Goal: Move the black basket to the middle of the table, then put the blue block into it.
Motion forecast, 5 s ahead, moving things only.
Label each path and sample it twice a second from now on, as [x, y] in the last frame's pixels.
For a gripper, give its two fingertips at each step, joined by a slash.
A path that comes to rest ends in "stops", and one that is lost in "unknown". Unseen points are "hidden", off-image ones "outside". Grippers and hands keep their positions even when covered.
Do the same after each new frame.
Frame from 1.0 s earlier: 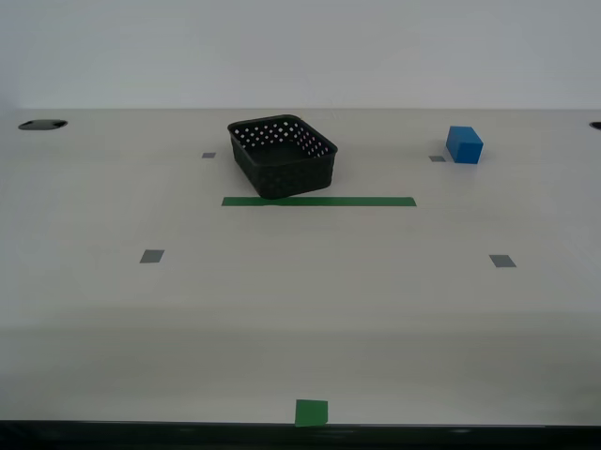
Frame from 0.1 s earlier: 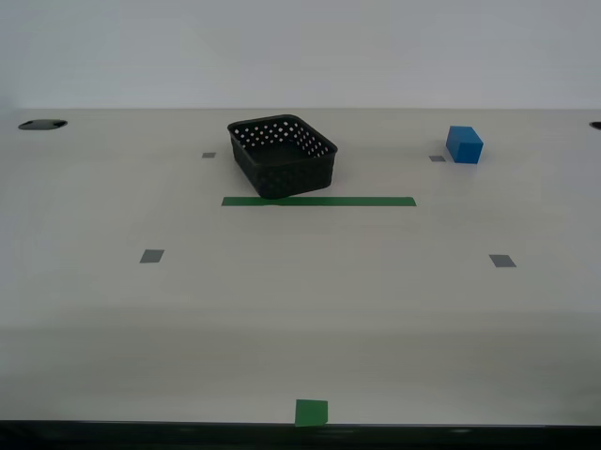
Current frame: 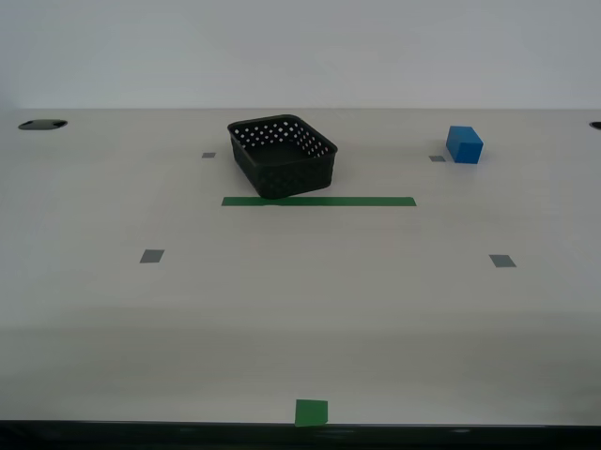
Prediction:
black perforated basket: [283, 157] [283, 157] [283, 157] [283, 157] [284, 157] [288, 157] [290, 157] [290, 157] [292, 161] [318, 175] [330, 195]
left gripper: outside outside [141, 47]/[145, 43] [222, 99]/[227, 97] [233, 112]/[240, 109] [228, 150]/[243, 145] [223, 161]/[258, 150] [240, 176]/[265, 165] [245, 165]/[256, 161] [269, 170]/[274, 169] [281, 188]/[291, 186]

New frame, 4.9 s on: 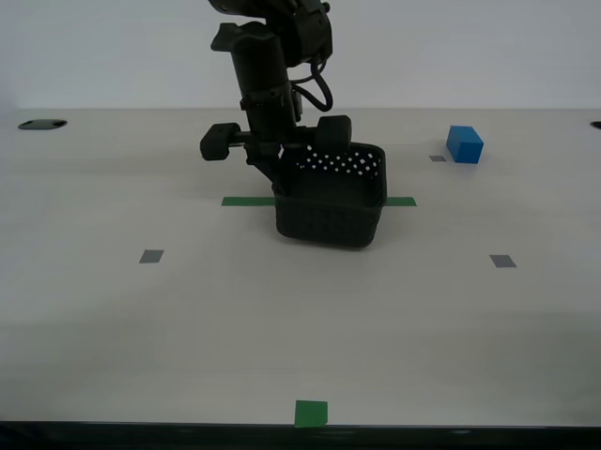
blue block: [465, 144] [465, 144] [465, 144] [465, 144] [465, 144] [464, 144] [464, 130] [460, 76] [384, 94] [334, 103] [313, 206]
left gripper: [283, 189]/[287, 188] [276, 185]/[306, 175] [185, 137]/[223, 133] [112, 113]/[155, 113] [105, 128]/[148, 128] [104, 139]/[147, 138] [105, 142]/[147, 141] [103, 162]/[145, 162] [100, 173]/[142, 173] [98, 180]/[140, 180] [91, 166]/[135, 165]
right gripper: outside outside outside [493, 63]/[533, 65] [462, 115]/[505, 116] [443, 151]/[480, 151] [452, 128]/[478, 127] [447, 72]/[475, 70] [371, 89]/[398, 86] [321, 98]/[347, 95] [311, 99]/[358, 99]

